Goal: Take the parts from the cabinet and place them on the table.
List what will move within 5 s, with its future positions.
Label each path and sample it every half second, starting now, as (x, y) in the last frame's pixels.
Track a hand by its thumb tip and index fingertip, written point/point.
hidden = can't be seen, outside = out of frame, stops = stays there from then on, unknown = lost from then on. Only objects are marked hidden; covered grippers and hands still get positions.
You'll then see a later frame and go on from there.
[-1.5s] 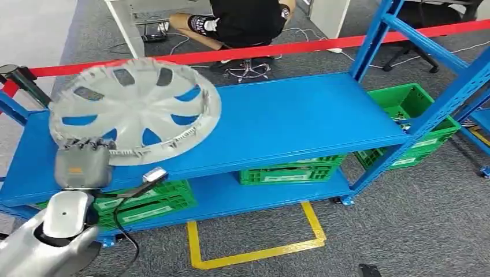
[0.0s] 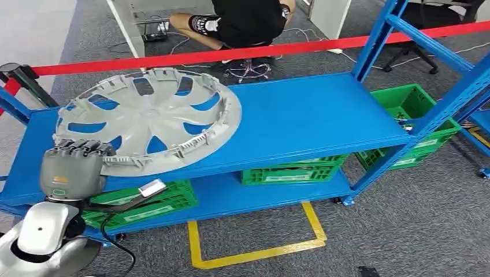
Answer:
grey plastic wheel cover: (148, 122) (143, 124) (128, 129) (115, 134) (108, 134) (106, 133) (104, 133) (101, 135) (99, 139) (95, 143) (89, 141)
left robot hand: (100, 161)/(112, 148) (96, 164)/(107, 151) (81, 169)/(93, 155) (69, 174)/(80, 161) (62, 174)/(73, 161) (60, 173)/(70, 160) (58, 173)/(69, 159) (57, 173)/(66, 159) (54, 178)/(62, 163) (48, 182)/(56, 168) (38, 182)/(45, 168)

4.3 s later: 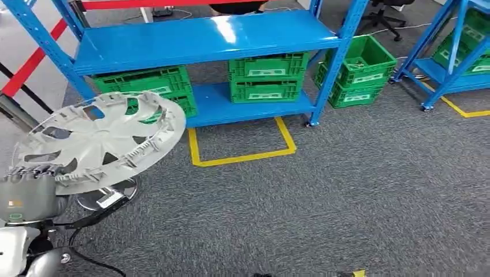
grey plastic wheel cover: (98, 143) (92, 142) (85, 141) (79, 141) (72, 142) (71, 142) (70, 144) (68, 143) (66, 147) (63, 152) (60, 156)
left robot hand: (52, 182)/(60, 168) (42, 182)/(49, 168) (32, 182)/(38, 168) (24, 182)/(30, 168) (18, 183)/(25, 168) (19, 182)/(25, 167) (19, 183)/(24, 169) (19, 182)/(24, 167) (17, 186)/(22, 171) (15, 190)/(20, 176) (11, 195)/(15, 180)
human hand: outside outside outside outside outside outside outside outside outside (5, 142)/(1, 144) (36, 129)/(30, 131)

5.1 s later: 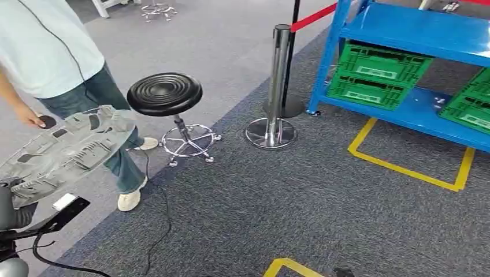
grey plastic wheel cover: (60, 157) (41, 152) (21, 136) (8, 122) (4, 105) (3, 104) (4, 114) (4, 121) (3, 124) (2, 128) (2, 130)
human hand: (44, 125)/(38, 128) (91, 104)/(84, 106) (125, 101)/(119, 103) (168, 95)/(162, 96) (196, 92)/(190, 93) (235, 90)/(229, 91) (271, 93)/(265, 93) (298, 96)/(292, 96) (328, 102)/(322, 102) (358, 108)/(352, 107) (378, 112)/(373, 110)

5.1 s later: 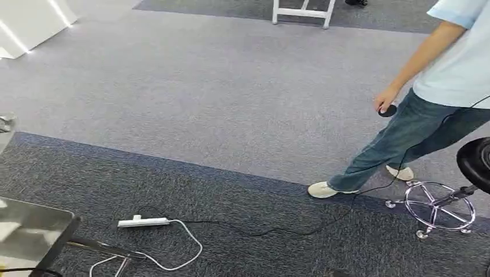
grey plastic wheel cover: (2, 131) (2, 131) (2, 132) (2, 133) (2, 137) (2, 142) (3, 162) (17, 169) (22, 170) stops
human hand: (382, 112)/(377, 111) (415, 125)/(409, 124) (448, 138)/(442, 137) (475, 148)/(468, 147) outside outside outside outside outside outside outside

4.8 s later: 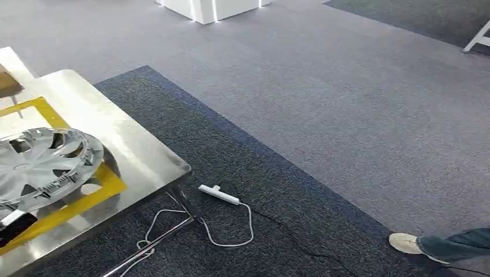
grey plastic wheel cover: (26, 171) (25, 166) (34, 179) (34, 179) (34, 179) (46, 174) (86, 157) (126, 140) (166, 126) (210, 122) (253, 118)

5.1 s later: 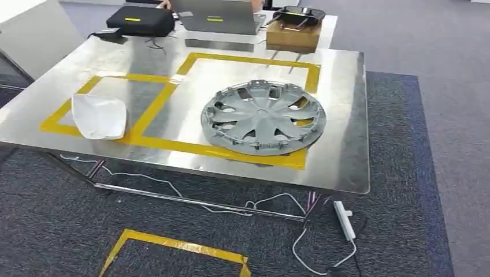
grey plastic wheel cover: (263, 118) (313, 124) (348, 133) (406, 151) (443, 170) (476, 199) (482, 218) hidden hidden hidden hidden

